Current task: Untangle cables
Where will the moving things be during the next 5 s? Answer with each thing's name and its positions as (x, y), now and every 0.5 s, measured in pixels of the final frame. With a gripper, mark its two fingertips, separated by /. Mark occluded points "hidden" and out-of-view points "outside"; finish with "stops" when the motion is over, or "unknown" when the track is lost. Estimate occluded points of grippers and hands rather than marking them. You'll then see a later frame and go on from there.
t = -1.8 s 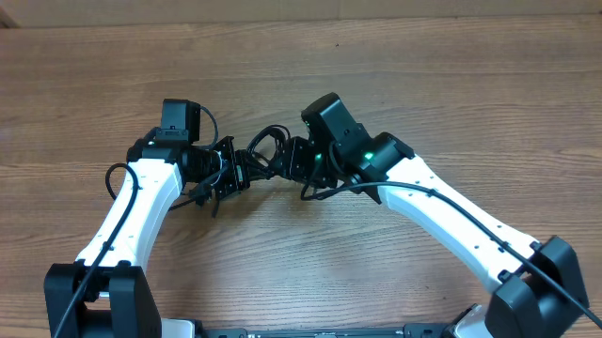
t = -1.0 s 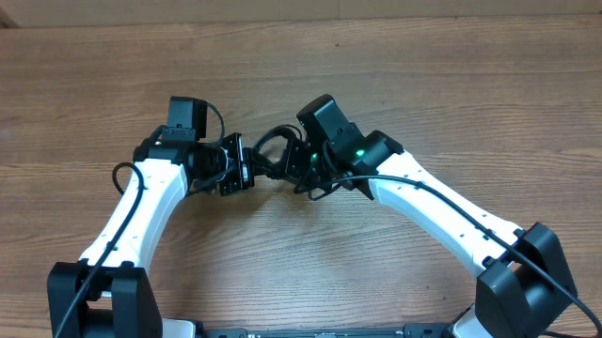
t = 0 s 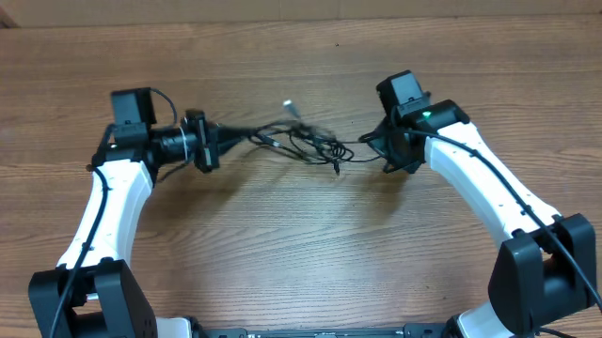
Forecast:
tangled black cables: (303, 144) (356, 140) (256, 169) (231, 174) (233, 175) (234, 177) (261, 172) (343, 143) (377, 141) (397, 142) (388, 141)
robot's left gripper: (249, 130)/(249, 130) (180, 67)/(180, 67) (99, 62)/(99, 62) (166, 49)/(166, 49) (161, 46)/(161, 46) (162, 49)/(162, 49) (158, 46)/(158, 46) (124, 45)/(124, 45) (249, 89)/(249, 57) (304, 112)/(322, 77) (330, 118)/(339, 83)
robot's right gripper: (388, 151)/(388, 151) (499, 156)/(499, 157) (541, 162)/(545, 170) (376, 126)/(404, 149) (259, 154)/(291, 171) (234, 161)/(263, 177) (252, 180)/(252, 180) (381, 133)/(381, 133) (406, 138)/(407, 139) (399, 147)/(399, 147) (379, 141)/(379, 141)

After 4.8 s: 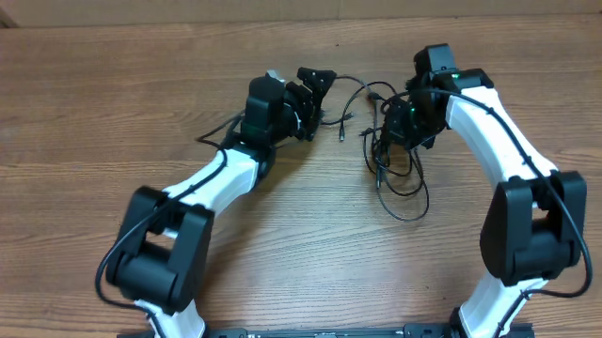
tangled black cables: (389, 143) (386, 140) (383, 134) (382, 124) (379, 122) (373, 124) (385, 130) (427, 132) (450, 133) stops
robot's left gripper: (327, 111)/(337, 75) (328, 119)/(338, 90) (327, 120)/(338, 88) (351, 136)/(354, 94) (371, 146)/(373, 107) (378, 134)/(378, 111) (369, 116)/(369, 116) (309, 97)/(309, 96) (213, 53)/(213, 53) (239, 80)/(241, 59) (260, 117)/(277, 89)
robot's right gripper: (385, 137)/(385, 137) (382, 138)/(382, 138) (379, 115)/(379, 115) (385, 99)/(385, 99) (382, 99)/(383, 99) (372, 102)/(372, 103) (381, 110)/(381, 110) (472, 102)/(472, 102) (464, 111)/(470, 115) (420, 92)/(445, 98) (460, 121)/(483, 140)

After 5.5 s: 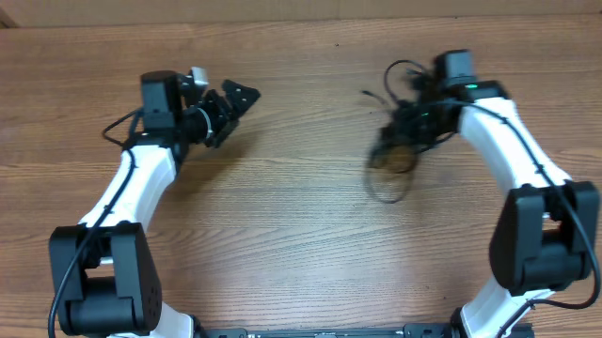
tangled black cables: (400, 133) (344, 160) (313, 177) (315, 178) (315, 178) (315, 178) (315, 178) (320, 178) (300, 169) (285, 162) (280, 162)
robot's left gripper: (237, 119)/(256, 93) (213, 126)/(230, 98) (254, 158)/(275, 128) (290, 178)/(314, 143) (304, 193)/(308, 161) (322, 200)/(323, 177) (327, 202)/(328, 183) (334, 200)/(334, 199) (296, 189)/(296, 188) (278, 154)/(278, 154) (277, 143)/(277, 143)
robot's right gripper: (379, 135)/(379, 135) (314, 170)/(314, 170) (355, 133)/(388, 134) (377, 134)/(412, 142) (388, 134)/(423, 144) (389, 136)/(423, 146) (389, 136)/(423, 146) (389, 138)/(424, 148) (364, 148)/(395, 159) (318, 153)/(346, 156) (296, 142)/(322, 151)

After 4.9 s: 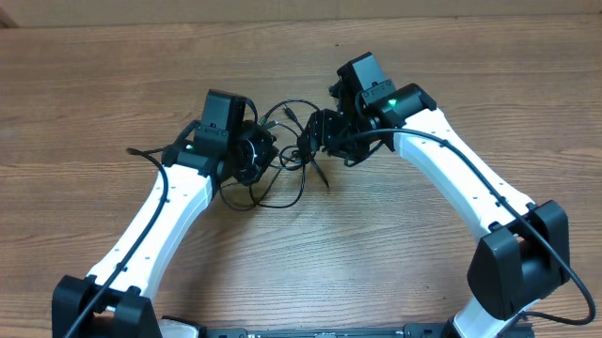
tangled black cables: (280, 161) (291, 164) (341, 155) (357, 146) (354, 146) (354, 146) (374, 145) (416, 140) (400, 131) (332, 145) (334, 144)
robot's left gripper: (276, 148)/(277, 148) (271, 129)/(271, 129) (154, 76)/(154, 75) (229, 135)/(241, 95) (308, 147)/(317, 117) (350, 150)/(352, 145) (315, 119)/(315, 118) (188, 47)/(188, 47) (229, 90)/(231, 63) (269, 143)/(285, 101) (317, 161)/(324, 143)
robot's right gripper: (300, 143)/(326, 150) (298, 170)/(299, 170) (386, 160)/(386, 160) (369, 159)/(369, 159) (367, 160)/(368, 160) (367, 160)/(367, 160) (387, 162)/(388, 162) (476, 160)/(476, 160) (394, 133)/(394, 133) (346, 142)/(346, 142) (347, 142)/(347, 142)

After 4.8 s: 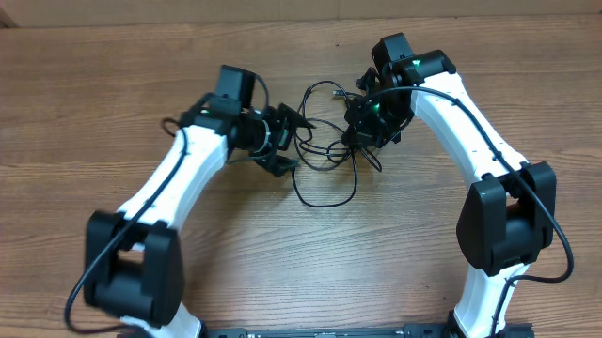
tangled black cables: (334, 144) (334, 144) (340, 144) (344, 141) (355, 136) (359, 133) (359, 133) (359, 133) (356, 130) (314, 120) (293, 118)
robot's left gripper: (303, 161)/(315, 127) (324, 151)/(324, 150) (298, 124)/(298, 124) (247, 92)/(247, 91) (214, 82)/(214, 82) (228, 110)/(234, 76) (314, 135)/(342, 115) (362, 135)/(389, 127) (376, 133)/(376, 133) (316, 65)/(316, 65) (320, 74)/(320, 74)
robot's right gripper: (347, 142)/(347, 142) (348, 143)/(349, 143) (366, 144)/(367, 144) (377, 138)/(404, 145) (431, 103)/(476, 124) (409, 104)/(449, 114) (441, 95)/(479, 113) (452, 95)/(488, 116) (449, 99)/(485, 119) (393, 101)/(421, 109) (317, 104)/(344, 103)

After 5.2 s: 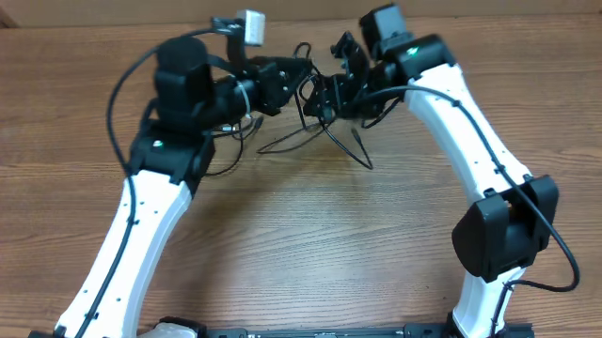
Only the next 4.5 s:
tangled black cables: (293, 120) (322, 111) (314, 134) (296, 143) (296, 145) (320, 139) (368, 126) (366, 126) (361, 121) (361, 121)
robot's left gripper: (307, 62)/(307, 62) (186, 40)/(186, 40) (109, 42)/(109, 42) (94, 41)/(94, 41) (113, 52)/(113, 52) (113, 61)/(113, 61) outside (52, 64)/(52, 64) (188, 80)/(205, 58) (307, 99)/(326, 81)
robot's right gripper: (310, 113)/(339, 114) (378, 111)/(415, 125) (412, 109)/(454, 126) (337, 116)/(374, 119) (325, 123)/(362, 113) (363, 104)/(364, 104) (466, 111)/(474, 112) (440, 99)/(440, 99) (432, 73)/(471, 84) (432, 84)/(470, 98)

